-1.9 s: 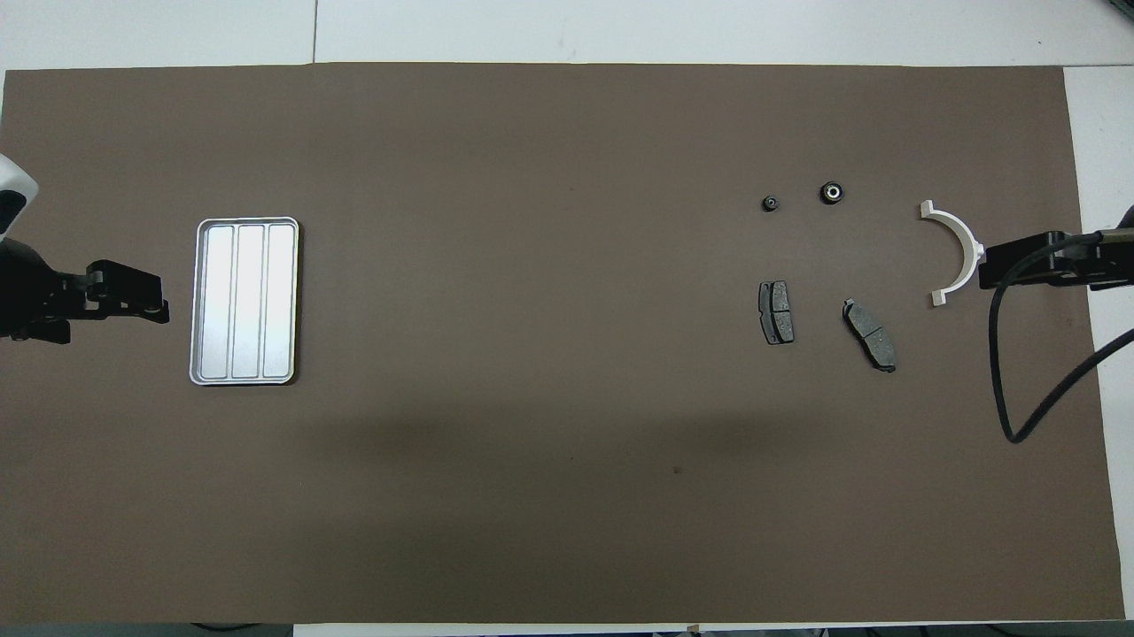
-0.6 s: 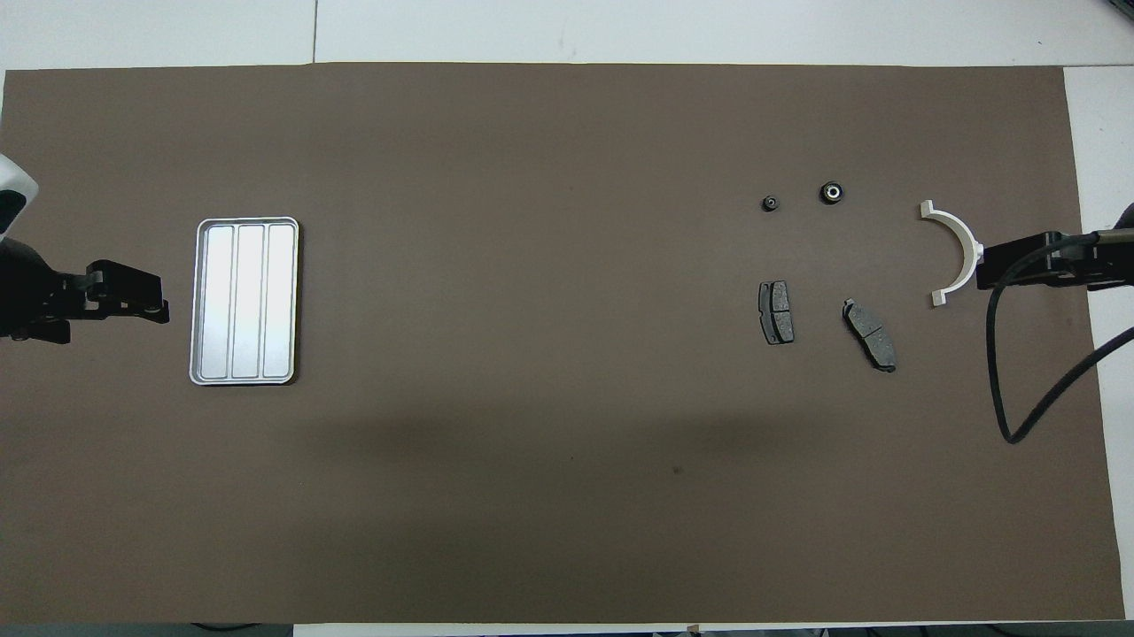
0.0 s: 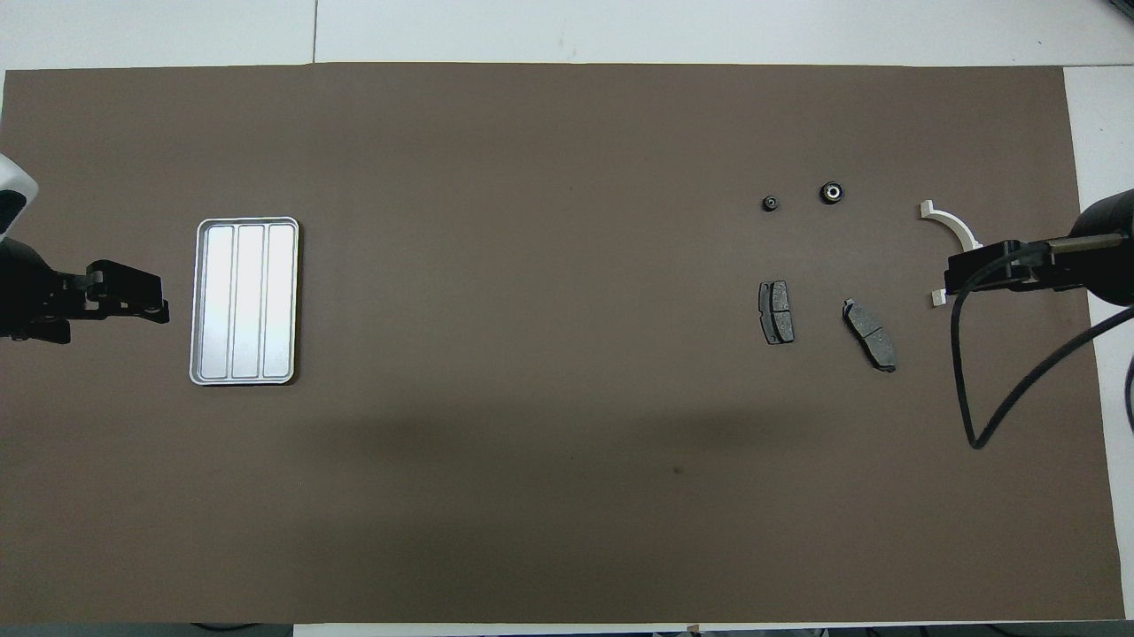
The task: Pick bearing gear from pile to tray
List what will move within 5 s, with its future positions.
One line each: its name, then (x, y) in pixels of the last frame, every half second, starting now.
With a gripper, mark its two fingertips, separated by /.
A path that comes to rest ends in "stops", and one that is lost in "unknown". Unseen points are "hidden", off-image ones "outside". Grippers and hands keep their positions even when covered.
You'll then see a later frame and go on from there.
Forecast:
robot's right gripper: (1056, 280)/(956, 283) (923, 249)/(844, 251) (838, 228)/(773, 230) (819, 206)/(758, 210) (807, 209)/(748, 211) (799, 212)/(750, 212) (790, 211)/(753, 210) (784, 202)/(765, 201) (782, 201)/(767, 200) (802, 203)/(785, 202) (712, 248)/(691, 244)

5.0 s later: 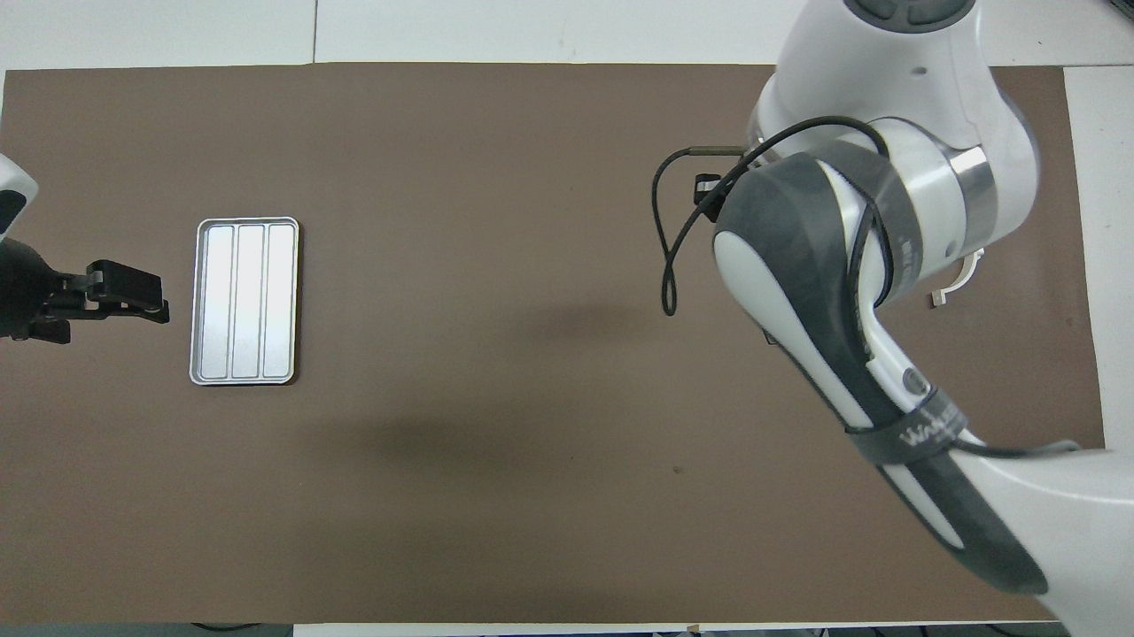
robot's left gripper: (157, 311)/(64, 331) (157, 311)/(64, 331) (157, 311)/(64, 331) (158, 311)/(64, 331) (160, 301)/(66, 319) (250, 294)/(157, 301) (446, 284)/(369, 305) (508, 292)/(446, 317) (512, 313)/(455, 337) (500, 332)/(458, 347) (503, 327)/(462, 342)
robot's right gripper: (718, 245)/(697, 242) (537, 322)/(519, 313) (494, 346)/(480, 337) (492, 340)/(479, 332) (500, 344)/(477, 329) (545, 320)/(492, 285) (713, 221)/(639, 208) (868, 173)/(793, 176) (889, 188)/(821, 186) (871, 195)/(809, 194) (862, 195)/(803, 193)

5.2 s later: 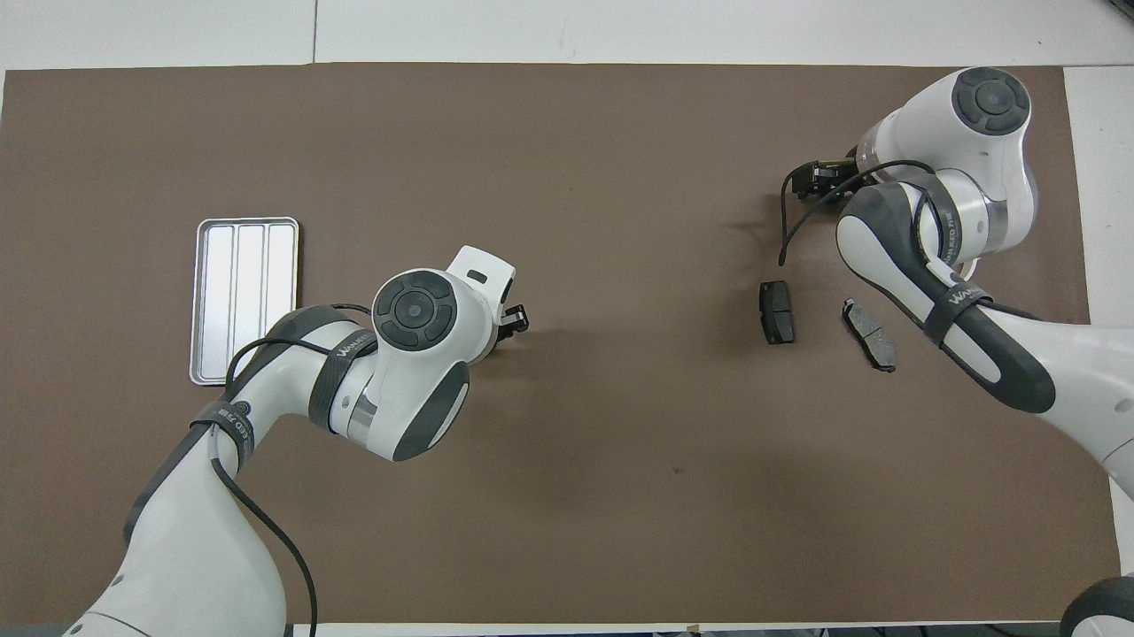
small black bearing gear: hidden hidden (377, 310) (300, 315) (243, 329) (246, 338) (250, 343) (250, 343) (250, 343) (250, 343) hidden
larger black bearing gear with silver centre: (831, 193) (831, 193) hidden hidden hidden hidden hidden hidden hidden (484, 341) (484, 341)
robot's left gripper: (503, 329)/(462, 344) (492, 335)/(473, 342) (448, 325)/(433, 330) (286, 303)/(269, 304) (243, 329)/(227, 329) (250, 336)/(235, 335) (264, 343)/(228, 341) (266, 304)/(212, 304) (312, 296)/(259, 301) (317, 289)/(263, 298) (441, 301)/(390, 315)
robot's right gripper: (858, 195)/(800, 193) (847, 194)/(810, 193) (839, 191)/(817, 190) (856, 199)/(832, 199) (811, 213)/(783, 211) (620, 289)/(591, 277) (521, 338)/(498, 324) (493, 348)/(474, 335) (497, 346)/(477, 333) (539, 318)/(488, 280) (645, 237)/(582, 205)

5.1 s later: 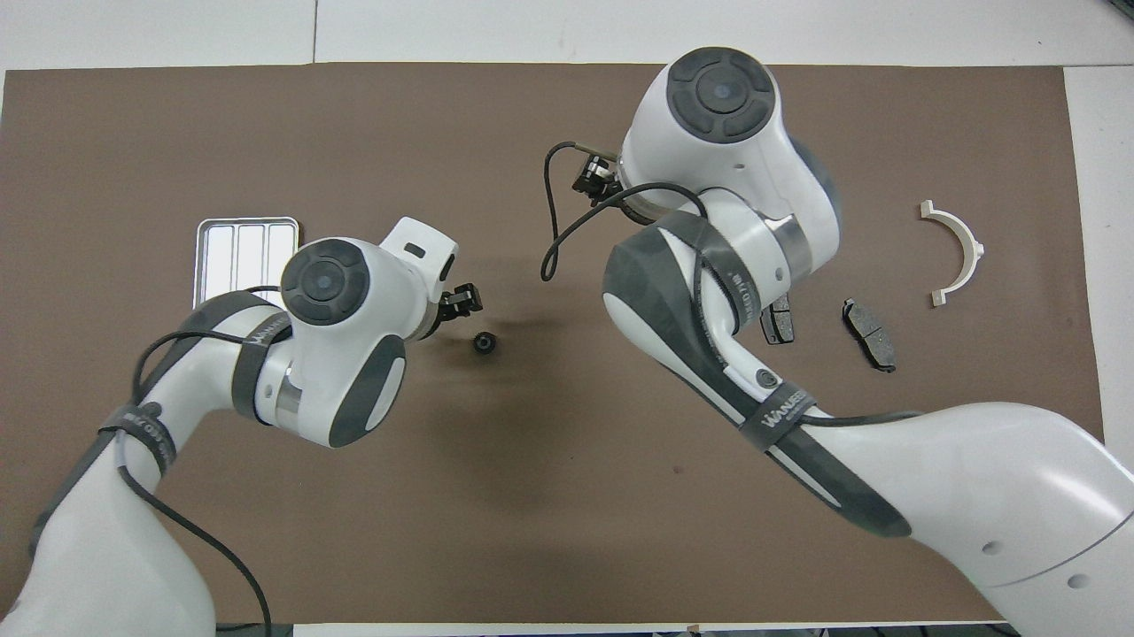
larger black bearing gear with silver centre: (484, 341) hidden hidden hidden (250, 280) stops
robot's left gripper: (459, 306)/(409, 321) (510, 330)/(463, 346) (506, 330)/(465, 344) (442, 311)/(420, 318) (261, 278)/(237, 281) (259, 271)/(237, 273) (260, 274)/(238, 275) (258, 270)/(223, 273) (182, 292)/(105, 299) (151, 323)/(65, 330) (149, 287)/(62, 293)
robot's right gripper: (662, 231)/(598, 200) (793, 189)/(720, 181) (863, 165)/(785, 173) (942, 171)/(857, 185) (1021, 191)/(925, 207) (1066, 253)/(965, 265) (1068, 278)/(968, 290) (1064, 282)/(964, 294) (1062, 283)/(963, 294) (1068, 283)/(969, 294) (1072, 283)/(973, 293)

